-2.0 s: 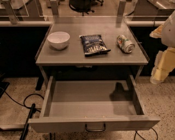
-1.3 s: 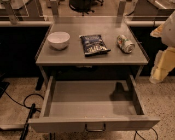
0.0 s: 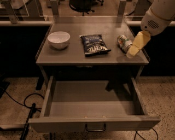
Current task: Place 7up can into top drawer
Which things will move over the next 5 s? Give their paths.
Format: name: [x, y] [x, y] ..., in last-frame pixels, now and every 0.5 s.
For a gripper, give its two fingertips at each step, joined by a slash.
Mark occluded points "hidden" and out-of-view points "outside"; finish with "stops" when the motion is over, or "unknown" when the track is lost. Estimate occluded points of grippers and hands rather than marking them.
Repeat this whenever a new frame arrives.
robot gripper: [129, 56]/[144, 34] [121, 53]/[140, 35] [113, 50]/[136, 37] [115, 49]/[138, 36] [116, 47]/[140, 36] [116, 46]/[141, 36] [113, 47]/[136, 36] [112, 51]/[134, 39] [113, 52]/[132, 41] [116, 51]/[126, 44] [117, 51]/[126, 44]

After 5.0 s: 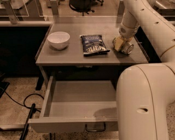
7up can: [123, 46] [125, 45] [126, 45] [128, 45] [131, 48] [131, 56] [131, 60] [127, 69] [122, 77] [120, 83] [116, 92]
robot gripper: [117, 51]/[126, 44] [118, 50]/[127, 44] [120, 50]/[128, 44] [121, 50]/[129, 44] [124, 54]/[132, 47] [123, 62]/[132, 54] [123, 66]/[132, 58] [120, 76]/[128, 68] [116, 83]/[124, 75] [113, 89]/[122, 81] [109, 97]/[118, 90]

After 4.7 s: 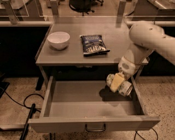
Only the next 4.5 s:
7up can: [119, 85] [114, 96] [112, 100] [110, 101] [109, 100] [108, 100] [106, 102] stops
robot gripper: [113, 91]/[121, 83] [108, 101]/[116, 94] [105, 104]/[114, 98] [103, 105]/[113, 100] [102, 104]/[113, 99] [101, 103]/[112, 99] [99, 105]/[110, 100] stops

